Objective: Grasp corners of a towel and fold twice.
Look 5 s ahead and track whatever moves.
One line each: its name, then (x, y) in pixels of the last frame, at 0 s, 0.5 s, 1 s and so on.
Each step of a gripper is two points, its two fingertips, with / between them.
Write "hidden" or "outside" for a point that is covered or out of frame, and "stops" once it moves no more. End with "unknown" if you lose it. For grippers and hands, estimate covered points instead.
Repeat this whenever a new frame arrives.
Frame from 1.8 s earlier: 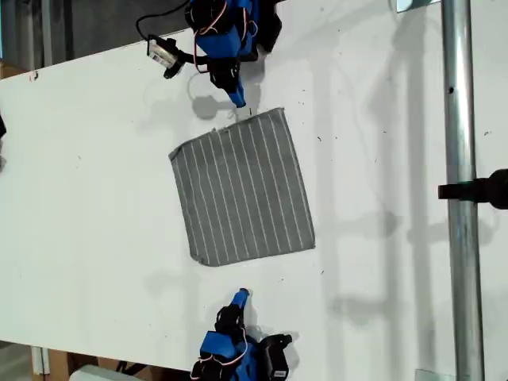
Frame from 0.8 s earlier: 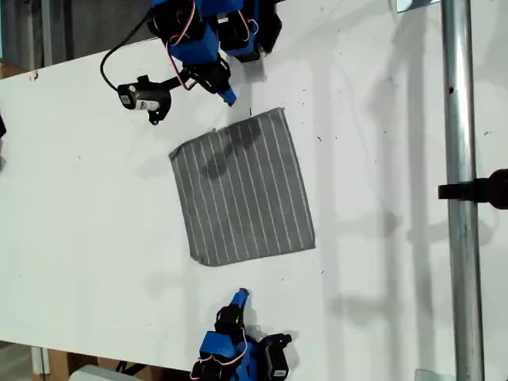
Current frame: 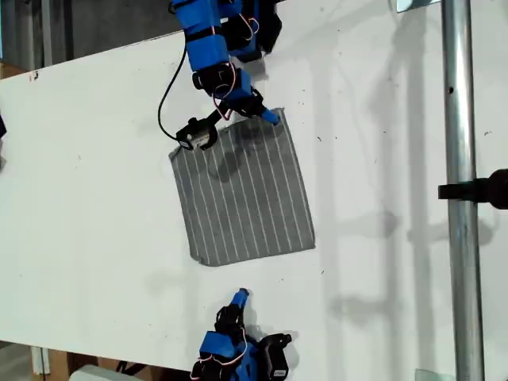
robot's left gripper: (245, 288)/(245, 288) (245, 288)/(245, 288) (240, 287)/(240, 287) (252, 275)/(252, 275) (262, 251)/(246, 262) (271, 242)/(248, 256) (288, 237)/(269, 257) (292, 237)/(291, 237) (273, 241)/(272, 242) (289, 246)/(262, 264) (297, 240)/(274, 260)
robot's right gripper: (253, 105)/(268, 118) (261, 110)/(275, 122) (263, 118)/(263, 118) stops

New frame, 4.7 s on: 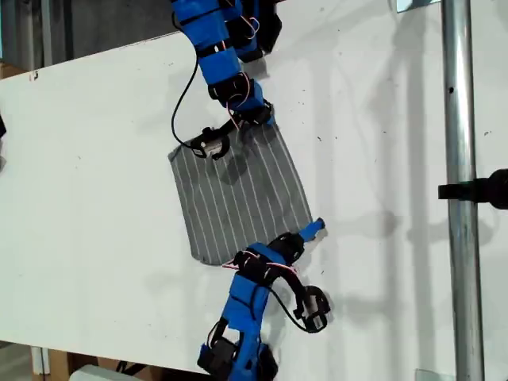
robot's left gripper: (296, 243)/(271, 262) (297, 236)/(278, 255) (288, 240)/(288, 240) (287, 243)/(286, 243) (305, 257)/(304, 258) (259, 247)/(259, 247) (222, 239)/(222, 239) (230, 245)/(230, 246) (233, 256)/(224, 268) (219, 276)/(207, 302) (239, 284)/(237, 290)
robot's right gripper: (263, 119)/(264, 119) (264, 118)/(264, 118) (264, 120)/(264, 120) (268, 120)/(268, 121) (306, 125)/(306, 125) (249, 120)/(249, 120) (200, 118)/(200, 118) (231, 120)/(231, 120) (230, 110)/(236, 121) (221, 97)/(223, 115) (229, 91)/(226, 115)

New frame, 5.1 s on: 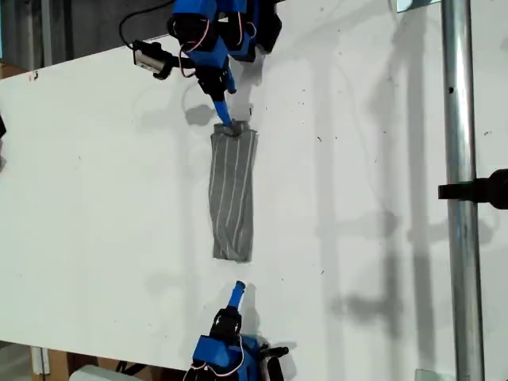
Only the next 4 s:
gray striped towel: (233, 191) (233, 191) (236, 173) (239, 163) (240, 173) (239, 179) stops
robot's left gripper: (241, 285)/(239, 288) (245, 284)/(244, 286) (248, 285)/(246, 286) (248, 285)/(246, 286) (249, 285)/(248, 287) (251, 285)/(249, 287) (255, 282)/(254, 283) (263, 293)/(261, 294) (269, 296)/(267, 297)
robot's right gripper: (231, 90)/(227, 117) (235, 122)/(232, 149) (230, 133)/(230, 134) (230, 100)/(230, 101) (230, 168)/(231, 170) (200, 189)/(202, 196) (210, 111)/(210, 111) (232, 93)/(230, 98) (234, 93)/(231, 99)

